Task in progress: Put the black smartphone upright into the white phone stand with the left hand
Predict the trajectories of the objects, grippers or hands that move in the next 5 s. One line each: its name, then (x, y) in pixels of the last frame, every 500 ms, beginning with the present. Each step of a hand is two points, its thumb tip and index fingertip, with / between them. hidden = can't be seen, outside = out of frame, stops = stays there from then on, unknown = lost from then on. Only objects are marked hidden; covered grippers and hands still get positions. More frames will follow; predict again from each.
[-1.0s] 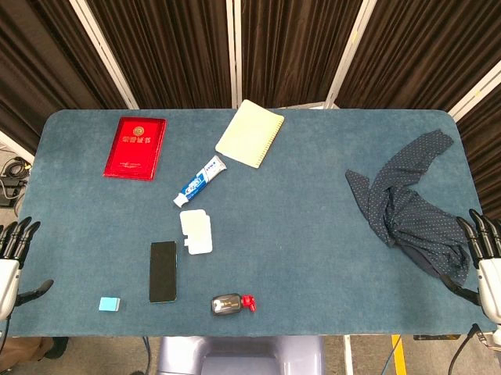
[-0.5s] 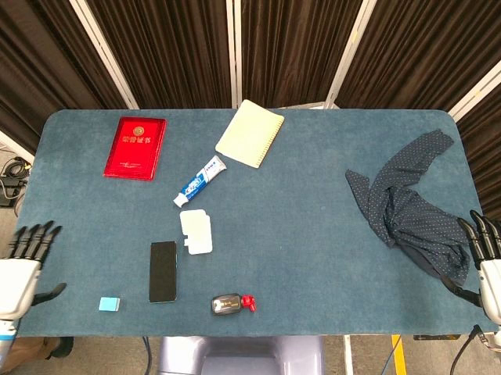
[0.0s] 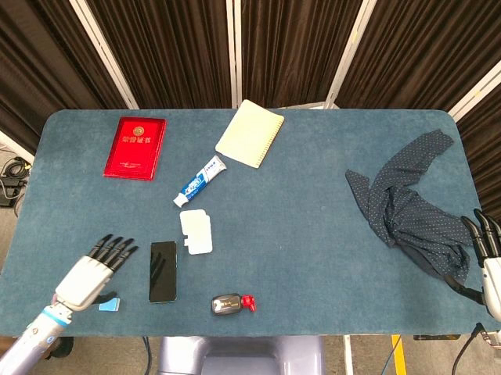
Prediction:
left robot hand: (117, 294)/(138, 247) (139, 297)/(170, 264) (148, 297)/(184, 266) (157, 296)/(194, 268) (168, 293)/(205, 265) (157, 292)/(194, 264) (152, 290)/(185, 266) (154, 284)/(187, 263) (159, 281)/(192, 262) (160, 280)/(189, 263) (157, 283)/(185, 265)
right robot hand: (445, 276)/(462, 217) (445, 276)/(462, 217) (447, 275)/(464, 216) (449, 275)/(467, 216) (450, 275)/(467, 216) (449, 274)/(467, 216) (450, 275)/(468, 216) (451, 274)/(469, 215) stops

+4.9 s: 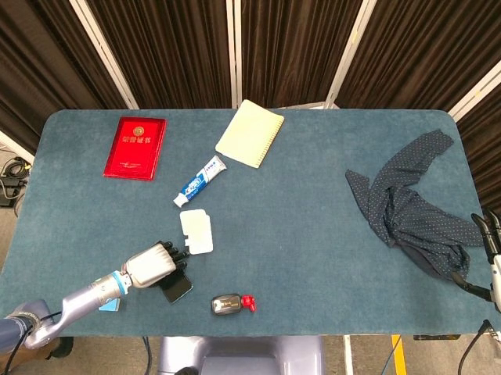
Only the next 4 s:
black smartphone: (168, 272) (164, 274) (168, 248) (182, 223) (186, 213) (186, 214) (189, 217) stops
left robot hand: (158, 282)/(186, 265) (153, 285)/(181, 266) (160, 259)/(189, 253) (171, 237)/(203, 238) (175, 228)/(206, 234) (175, 229)/(206, 234) (179, 231)/(211, 234) (179, 231)/(229, 230) (179, 225)/(218, 212)
right robot hand: (452, 273)/(472, 214) (452, 273)/(472, 215) (453, 274)/(473, 215) (455, 273)/(478, 214) (458, 273)/(481, 213) (460, 273)/(486, 214) stops

